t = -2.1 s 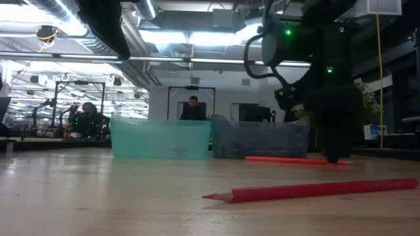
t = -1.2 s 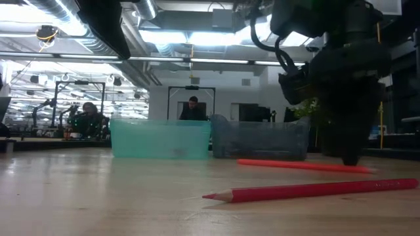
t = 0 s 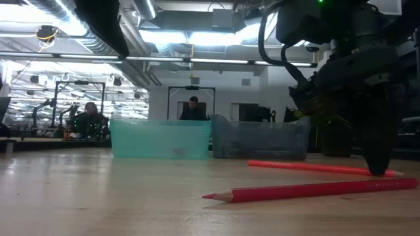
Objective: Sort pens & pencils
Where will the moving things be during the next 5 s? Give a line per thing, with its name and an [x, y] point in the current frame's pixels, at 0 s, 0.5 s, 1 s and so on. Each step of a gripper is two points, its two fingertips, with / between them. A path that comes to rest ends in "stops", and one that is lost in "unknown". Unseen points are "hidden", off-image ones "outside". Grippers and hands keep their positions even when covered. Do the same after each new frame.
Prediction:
orange pencil: [325, 168] [333, 168] [338, 168] [336, 168] [336, 169] [336, 169] [336, 169] [339, 168] [339, 168] [338, 169] [322, 164]
robot's right gripper: [383, 186]/[384, 186] [383, 185]/[383, 185] [386, 185]/[387, 185] [384, 180]/[384, 180] [379, 186]/[381, 186] [356, 186]/[361, 187] [374, 203]/[377, 202] [374, 202]/[375, 202] [377, 200]/[378, 200] [370, 190]/[371, 189] [350, 168]/[350, 168]

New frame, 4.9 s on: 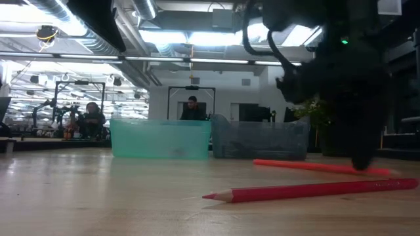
orange pencil: [326, 167] [307, 153] [307, 163] [306, 169] [304, 161] stops
robot's left gripper: [124, 51]/[123, 50] [124, 51]/[123, 50] [124, 51]/[123, 50] [124, 51]/[123, 50] [123, 50]/[121, 48] [123, 47]/[121, 46] [122, 48]/[121, 46] [122, 48]/[121, 46] [122, 48]/[121, 46] [121, 48]/[120, 47] [115, 43]/[113, 41]
robot's right gripper: [358, 177]/[358, 177] [338, 155]/[338, 155] [333, 153]/[333, 153] [292, 151]/[297, 153] [298, 191]/[304, 190] [297, 160]/[300, 157] [303, 149]/[302, 144] [290, 146]/[288, 140] [291, 171]/[289, 165] [287, 172]/[286, 167] [236, 92]/[238, 93]

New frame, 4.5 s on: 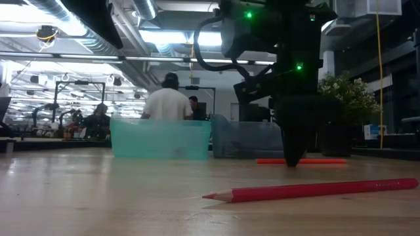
robot's left gripper: [121, 48]/[120, 47] [115, 43]/[113, 41] [182, 63]/[181, 61] [271, 103]/[274, 103] [276, 130]/[280, 130] [275, 145]/[281, 145] [277, 147]/[283, 147] [277, 157]/[283, 158] [278, 163]/[283, 164] [275, 172]/[279, 173] [276, 174]/[277, 174]
robot's right gripper: [287, 172]/[286, 167] [236, 92]/[238, 93] outside outside outside outside outside outside outside outside outside

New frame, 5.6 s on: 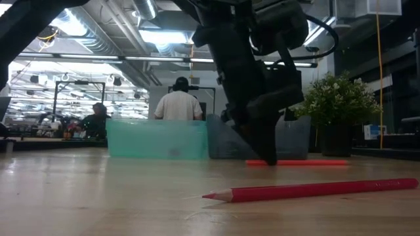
orange pencil: [298, 162] [296, 163] [292, 164] [275, 165] [266, 166] [266, 166] [267, 166] stops
robot's left gripper: [262, 180]/[263, 181] [260, 174]/[261, 175] [257, 168]/[258, 169] [237, 172]/[238, 173] [229, 169]/[230, 171] [241, 165]/[244, 168] [248, 167]/[252, 169] [248, 168]/[249, 168] [248, 168]/[248, 168] [242, 172]/[244, 173] [229, 178]/[231, 179]

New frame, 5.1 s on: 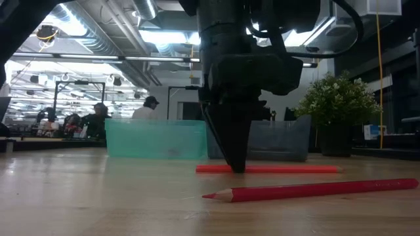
orange pencil: [269, 168] [266, 168] [250, 168] [237, 166] [238, 166] [243, 159] stops
robot's left gripper: [227, 181]/[228, 183] [218, 186]/[219, 187] [203, 181]/[203, 181] [202, 165]/[202, 165] [206, 164]/[206, 164] [213, 164]/[214, 164] [243, 152]/[245, 154] [248, 138]/[250, 140] [252, 137]/[252, 140] [264, 134]/[264, 137] [264, 146]/[265, 148]

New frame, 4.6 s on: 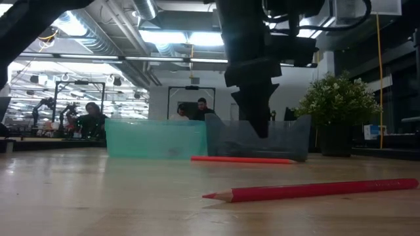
orange pencil: [243, 159] [243, 159] [243, 159] [243, 159] [243, 159] [243, 159] [242, 161] [242, 163] [240, 164] [237, 164] [226, 162]
robot's left gripper: [263, 135]/[263, 138] [263, 151]/[263, 154] [256, 155]/[256, 159] [255, 155]/[255, 158] [256, 164]/[256, 167] [255, 172]/[256, 174] [254, 178]/[255, 180] [250, 182]/[251, 184] [248, 184]/[248, 184] [247, 184]/[247, 184] [235, 167]/[235, 167]

